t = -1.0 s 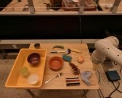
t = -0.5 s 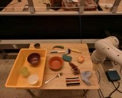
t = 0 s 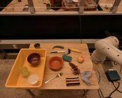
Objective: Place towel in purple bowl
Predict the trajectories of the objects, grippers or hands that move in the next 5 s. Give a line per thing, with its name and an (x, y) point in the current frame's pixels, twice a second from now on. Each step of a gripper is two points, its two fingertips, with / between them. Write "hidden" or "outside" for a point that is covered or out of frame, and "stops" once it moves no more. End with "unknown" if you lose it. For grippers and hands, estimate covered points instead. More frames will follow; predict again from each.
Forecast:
robot's right gripper: (93, 69)/(90, 58) (93, 69)/(90, 58) (94, 69)/(90, 58) (94, 69)/(90, 58) (94, 69)/(90, 58) (94, 69)/(90, 59) (94, 75)/(90, 63) (93, 77)/(89, 67) (90, 78)/(86, 68) (88, 79)/(83, 69) (85, 79)/(83, 75)

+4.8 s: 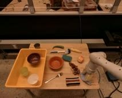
blue-gray towel: (86, 78) (86, 76) (85, 74) (85, 69) (75, 63) (65, 60) (62, 59) (59, 56) (48, 50) (35, 47) (34, 52)
robot's right gripper: (86, 79)/(83, 72) (83, 79)/(82, 78) (83, 76)/(83, 74) (84, 67)/(84, 66) (75, 62)/(75, 61) (62, 58)/(61, 57) (61, 58)/(61, 57) (60, 56)/(59, 55) (48, 49)/(48, 48) (35, 46)/(34, 45) (29, 50)/(28, 49)

